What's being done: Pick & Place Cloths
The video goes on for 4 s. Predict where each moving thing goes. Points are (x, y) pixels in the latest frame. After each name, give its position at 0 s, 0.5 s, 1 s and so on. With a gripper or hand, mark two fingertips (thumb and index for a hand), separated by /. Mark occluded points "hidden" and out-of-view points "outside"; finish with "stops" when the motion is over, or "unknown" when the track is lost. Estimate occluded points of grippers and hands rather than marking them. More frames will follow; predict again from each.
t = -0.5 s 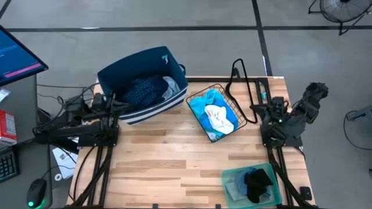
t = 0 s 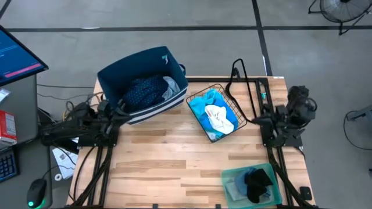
human hand: outside outside outside outside outside (15, 201)/(30, 183) (21, 199)/(32, 183) (22, 203)/(31, 186) (22, 204)/(31, 187)
robot's right gripper: (251, 118)/(251, 118) (247, 131)/(247, 131) (239, 128)/(239, 128) (238, 125)/(238, 124) stops

